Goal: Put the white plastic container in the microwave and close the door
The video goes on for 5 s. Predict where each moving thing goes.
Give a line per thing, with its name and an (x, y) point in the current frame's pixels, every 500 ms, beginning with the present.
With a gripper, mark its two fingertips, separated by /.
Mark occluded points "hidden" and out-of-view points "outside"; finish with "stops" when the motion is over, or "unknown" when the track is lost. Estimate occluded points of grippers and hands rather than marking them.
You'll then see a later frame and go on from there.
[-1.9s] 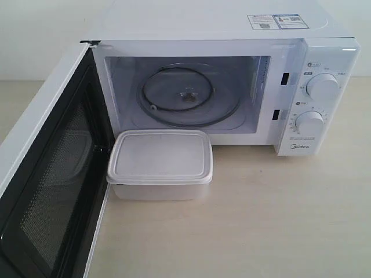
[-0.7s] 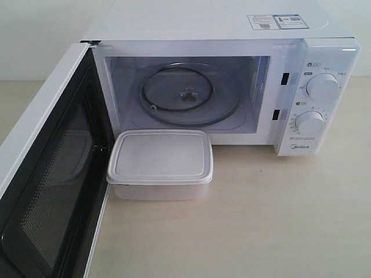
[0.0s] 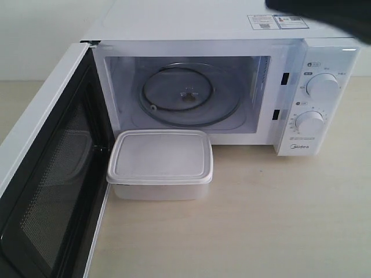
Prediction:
robot's right gripper: outside outside outside outside (285, 44)/(285, 44) (228, 95)/(228, 95) (202, 146)/(202, 146) (194, 153)/(194, 154) (201, 161)/(201, 162) (192, 174)/(192, 174) (156, 174)/(163, 192)

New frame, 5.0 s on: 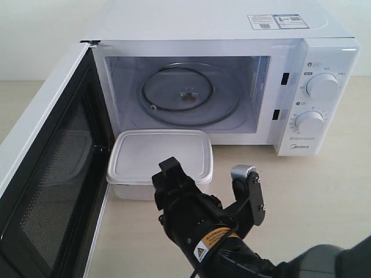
white plastic container: (160, 164) (160, 164) (160, 164) (160, 164) (160, 164) (163, 162) (176, 147) (189, 132) (191, 114) (187, 100) (184, 87)
robot's right gripper: (156, 174)/(163, 192) (148, 175)/(153, 200) (152, 178)/(156, 202) (159, 167)/(162, 191) (155, 167)/(158, 191) (157, 177)/(159, 184) (179, 178)/(181, 183) (193, 158)/(194, 163) (192, 119)/(192, 124) (179, 112)/(180, 117) (192, 94)/(193, 99)

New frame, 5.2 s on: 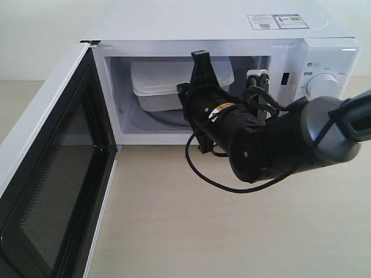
white plastic container: (182, 81) (185, 93) (187, 97) (188, 97) (188, 97) (188, 97) (188, 97) (188, 97) (189, 95) (189, 90) (190, 88)
robot's right gripper: (180, 86)/(181, 91) (183, 97)/(183, 102) (180, 85)/(183, 112) (165, 87)/(172, 113) (153, 99)/(162, 124) (128, 114)/(144, 136) (173, 127)/(173, 127) (202, 128)/(202, 128) (186, 112)/(187, 112) (190, 105)/(190, 105) (182, 119)/(182, 119)

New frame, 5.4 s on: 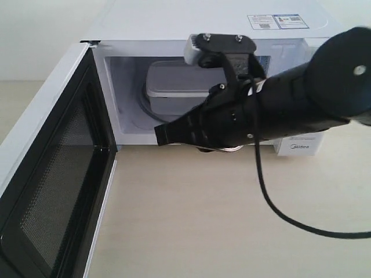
robot's right gripper: (180, 134)/(180, 134) (211, 97)/(211, 97) (261, 48)/(261, 48) outside outside outside outside outside outside outside outside

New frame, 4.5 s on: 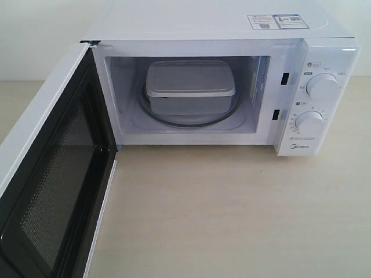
microwave door: (55, 177) (55, 177) (55, 177) (55, 177) (55, 177) (52, 175) (52, 175) (52, 175) (78, 173) (121, 169) (164, 166)
robot's left gripper: outside outside outside outside outside outside outside outside outside (48, 158)/(49, 160) (139, 104)/(141, 104)

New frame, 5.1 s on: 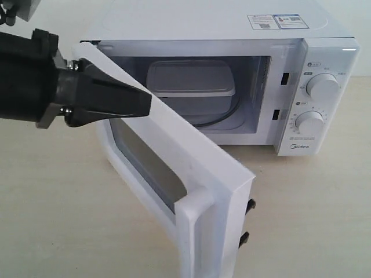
microwave door: (169, 165) (181, 157) (188, 146) (197, 125) (194, 104) stops
robot's left gripper: (147, 101)/(149, 102) (135, 172)/(136, 173) (134, 140)/(136, 141) (167, 95)/(169, 95) (182, 88)/(183, 89) (117, 89)/(119, 90) (27, 22)/(27, 23) stops

